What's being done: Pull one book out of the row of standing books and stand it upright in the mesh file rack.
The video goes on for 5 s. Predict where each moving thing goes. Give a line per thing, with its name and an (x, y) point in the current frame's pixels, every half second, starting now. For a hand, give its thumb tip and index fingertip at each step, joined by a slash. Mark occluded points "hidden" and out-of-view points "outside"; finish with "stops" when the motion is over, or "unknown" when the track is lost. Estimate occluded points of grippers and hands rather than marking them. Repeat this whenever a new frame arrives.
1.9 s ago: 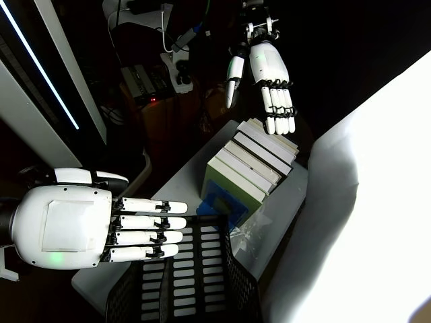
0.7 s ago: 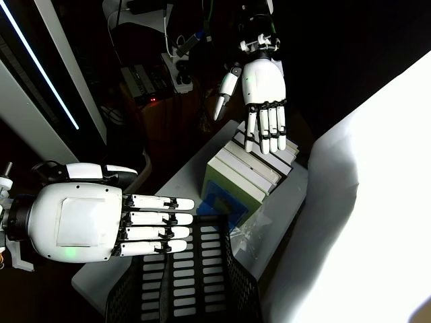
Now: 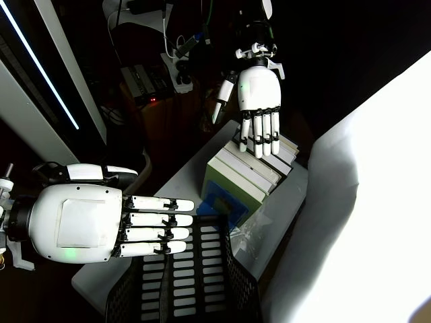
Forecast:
cream book with patterned cover: (246, 171) (244, 170) (237, 166) (229, 161) (223, 157) (221, 155) (218, 152) (217, 150) stops
left robot hand: (137, 175)/(194, 205) (135, 177)/(190, 210) (134, 179)/(189, 213) (134, 180)/(188, 214) (133, 181)/(187, 216) (132, 181)/(186, 217) (132, 182)/(185, 218) (130, 180)/(185, 214) (134, 166)/(189, 188) (153, 143)/(205, 140) (185, 138)/(230, 122)
right robot hand: (213, 123)/(242, 151) (206, 126)/(236, 151) (195, 118)/(225, 147) (184, 108)/(213, 141) (175, 101)/(203, 136) (170, 97)/(195, 132) (164, 94)/(187, 128) (169, 89)/(192, 125) (196, 80)/(229, 112) (242, 68)/(292, 90) (266, 68)/(316, 84)

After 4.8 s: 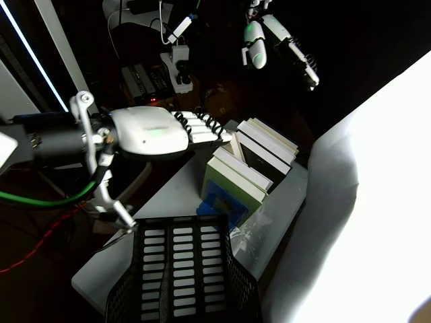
left robot hand: (183, 143)/(227, 131) (189, 131)/(236, 109) (191, 127)/(238, 95) (197, 127)/(242, 89) (198, 130)/(242, 92) (197, 136)/(238, 96) (196, 141)/(235, 101) (196, 146)/(234, 108) (195, 152)/(233, 115) (198, 156)/(229, 125) (203, 157)/(223, 137)
right robot hand: (260, 68)/(312, 88) (274, 69)/(323, 79) (275, 65)/(324, 73) (277, 62)/(325, 68) (280, 60)/(324, 64) (280, 59)/(323, 66) (281, 58)/(321, 67) (281, 57)/(321, 67) (281, 56)/(320, 67) (281, 54)/(323, 64) (283, 51)/(329, 57)

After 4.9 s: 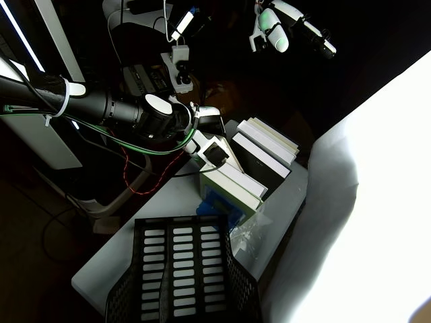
cream book with patterned cover: (217, 154) (218, 153) (219, 150) (220, 142) (226, 135) (239, 125) (268, 109) (325, 84) (328, 82) (322, 101) (308, 136)
left robot hand: (203, 157)/(223, 137) (204, 157)/(224, 136) (206, 153)/(227, 132) (209, 144)/(231, 125) (214, 136)/(240, 114) (222, 129)/(257, 104) (237, 111)/(291, 73) (266, 87)/(337, 10) (274, 104)/(370, 13) (269, 145)/(376, 46) (246, 192)/(345, 98)
right robot hand: (283, 51)/(329, 57) (282, 51)/(327, 58) (281, 50)/(326, 59) (282, 48)/(330, 55) (283, 46)/(332, 56) (286, 45)/(337, 56) (286, 47)/(336, 63) outside outside outside outside

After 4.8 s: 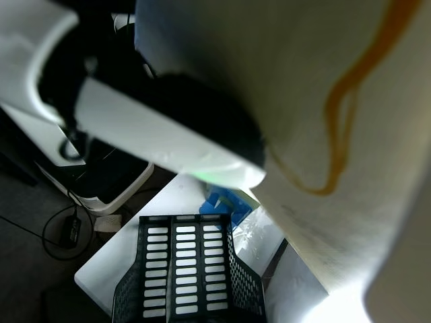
cream book with patterned cover: (317, 121) (296, 158) (259, 205) (244, 223) (225, 232) (212, 235) (204, 241) (207, 246) (199, 244) (199, 249) (203, 257)
left robot hand: (261, 174)/(367, 77) (222, 221)/(313, 128) (215, 213)/(271, 151) (208, 222)/(256, 181) (199, 223)/(240, 207) (189, 226)/(224, 215) (183, 231)/(213, 221) (188, 235)/(216, 225) (180, 237)/(207, 230) (180, 248)/(208, 240) (185, 254)/(214, 241)
right robot hand: outside outside (281, 54)/(331, 76) (279, 56)/(328, 78) (277, 57)/(327, 79) (277, 59)/(326, 79) (276, 61)/(325, 80) (274, 63)/(323, 82) stops

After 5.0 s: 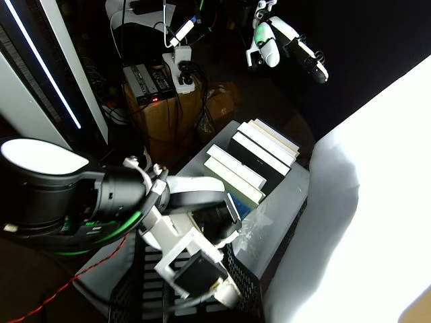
cream book with patterned cover: (203, 257) (198, 262) (197, 259) (202, 260) (193, 276) (188, 282) (188, 282) (188, 282) (188, 282) (189, 281) (199, 275)
left robot hand: (185, 254)/(214, 241) (182, 257)/(210, 238) (184, 254)/(212, 236) (183, 253)/(234, 214) (178, 260)/(250, 203) (161, 257)/(223, 229) (134, 247)/(177, 234) (116, 238)/(146, 225) (117, 240)/(141, 232) (128, 246)/(151, 242) (147, 242)/(174, 234)

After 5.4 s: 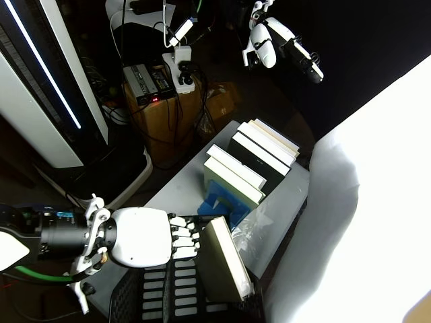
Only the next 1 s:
left robot hand: (168, 233)/(193, 226) (160, 196)/(202, 198) (153, 159)/(210, 170)
right robot hand: (269, 67)/(317, 82) (262, 68)/(314, 86) (254, 68)/(310, 89)

